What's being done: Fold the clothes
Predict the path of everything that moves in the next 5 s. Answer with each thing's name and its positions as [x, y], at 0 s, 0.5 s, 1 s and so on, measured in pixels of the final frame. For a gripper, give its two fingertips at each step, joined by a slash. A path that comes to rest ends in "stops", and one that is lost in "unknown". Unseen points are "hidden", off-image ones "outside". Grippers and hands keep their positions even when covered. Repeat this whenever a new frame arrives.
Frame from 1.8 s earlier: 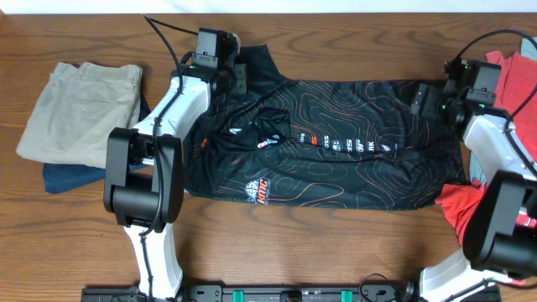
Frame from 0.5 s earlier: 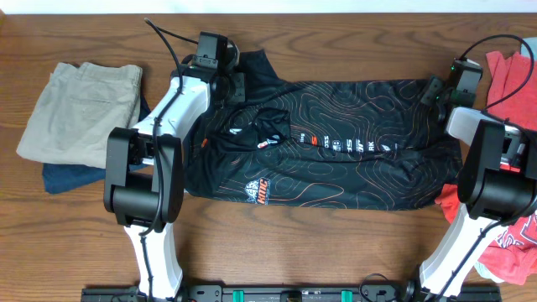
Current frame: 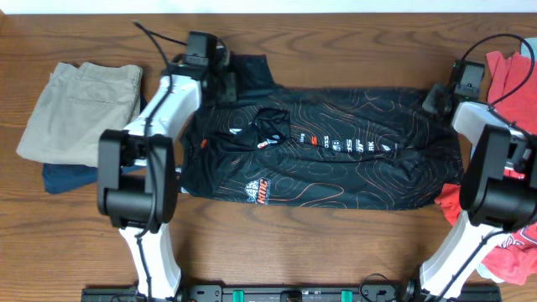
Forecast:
black patterned jersey: [317, 143] [311, 155] [308, 169] [306, 176] stops
robot's left gripper: [229, 92]/[230, 92] [214, 99]/[215, 98] [208, 144]/[209, 144] [201, 173]/[210, 171] [198, 160]/[220, 156] [202, 134]/[225, 130] [215, 140]/[217, 140] [211, 148]/[212, 148] [199, 180]/[200, 180] [180, 183]/[193, 180] [180, 177]/[200, 172]
robot's right gripper: [442, 101]/[442, 101] [465, 120]/[465, 120] [467, 155]/[468, 155] [466, 162]/[472, 164] [450, 155]/[467, 160] [444, 154]/[463, 160] [443, 154]/[463, 160] [444, 154]/[462, 160] [444, 156]/[465, 162] [439, 156]/[467, 162] [438, 156]/[467, 160]

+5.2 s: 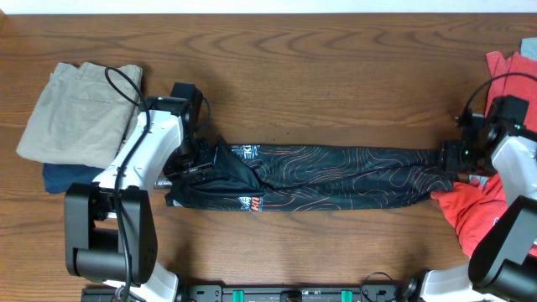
black patterned jersey: [306, 177] [306, 177] [308, 176] [301, 175] [289, 175] [285, 175] [283, 175] [282, 175] [282, 175] [278, 177] [251, 176]
robot's left gripper: [184, 178]/[203, 172] [185, 178]/[205, 172] [185, 177]/[205, 172] [185, 178]/[206, 172] [184, 179]/[206, 173] [184, 179]/[206, 173] [183, 180]/[206, 174] [172, 175]/[210, 169] [182, 180]/[218, 177] [206, 179]/[209, 179] [167, 173]/[168, 173]
robot's right gripper: [438, 163]/[466, 167] [431, 174]/[459, 178] [442, 169]/[442, 169] [428, 156]/[428, 156] [367, 162]/[367, 162] [333, 167]/[334, 167] [312, 169]/[334, 168] [348, 171]/[373, 171] [353, 171]/[379, 171] [357, 172]/[383, 172] [388, 166]/[416, 170]

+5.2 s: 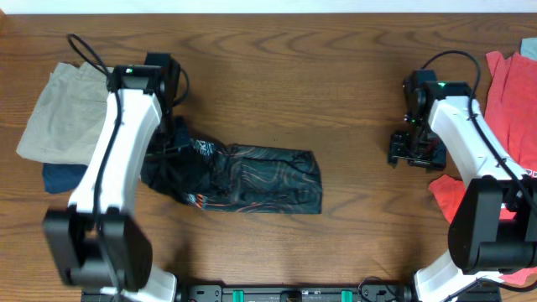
black patterned jersey: [235, 174] [246, 177] [257, 180] [263, 182] [265, 182] [272, 180] [272, 179] [271, 178] [247, 166] [188, 137] [129, 108]
robot's left gripper: [167, 155]/[168, 155] [255, 167]/[256, 167] [260, 172]/[288, 176] [186, 140]/[223, 133] [207, 154]/[239, 149] [211, 171]/[242, 165] [215, 164]/[249, 159] [243, 170]/[253, 169] [206, 125]/[207, 125] [78, 96]/[80, 95] [55, 117]/[86, 88]
robot's right gripper: [397, 166]/[426, 171] [401, 166]/[430, 171] [393, 166]/[422, 171] [316, 160]/[338, 157] [293, 167]/[306, 163] [334, 155]/[335, 155] [344, 155]/[368, 154] [345, 157]/[369, 156] [350, 158]/[374, 158] [350, 158]/[375, 158] [354, 156]/[380, 157]

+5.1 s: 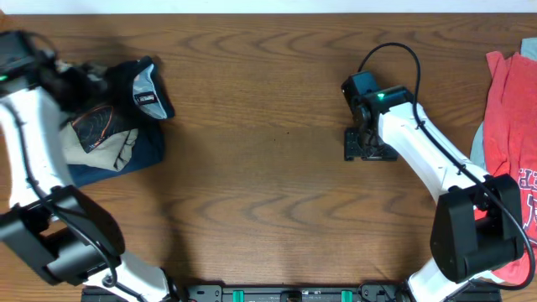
robot's left gripper: [74, 110]/[106, 84] [175, 128]/[215, 125] [163, 142]/[206, 140] [137, 174]/[188, 178] [130, 189]/[184, 194] stops
robot's right gripper: [354, 155]/[380, 156] [366, 148]/[398, 157] [384, 153]/[422, 164] [387, 158]/[430, 164] [390, 169]/[434, 174] [390, 169]/[434, 174] [395, 163]/[441, 166] [397, 165]/[445, 162] [398, 167]/[444, 169] stops

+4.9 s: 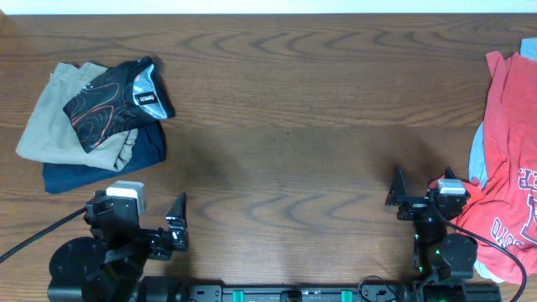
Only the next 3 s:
robot's left gripper: [131, 189]/[184, 194] [130, 198]/[183, 202] [138, 176]/[185, 178] [140, 169]/[185, 168] stops

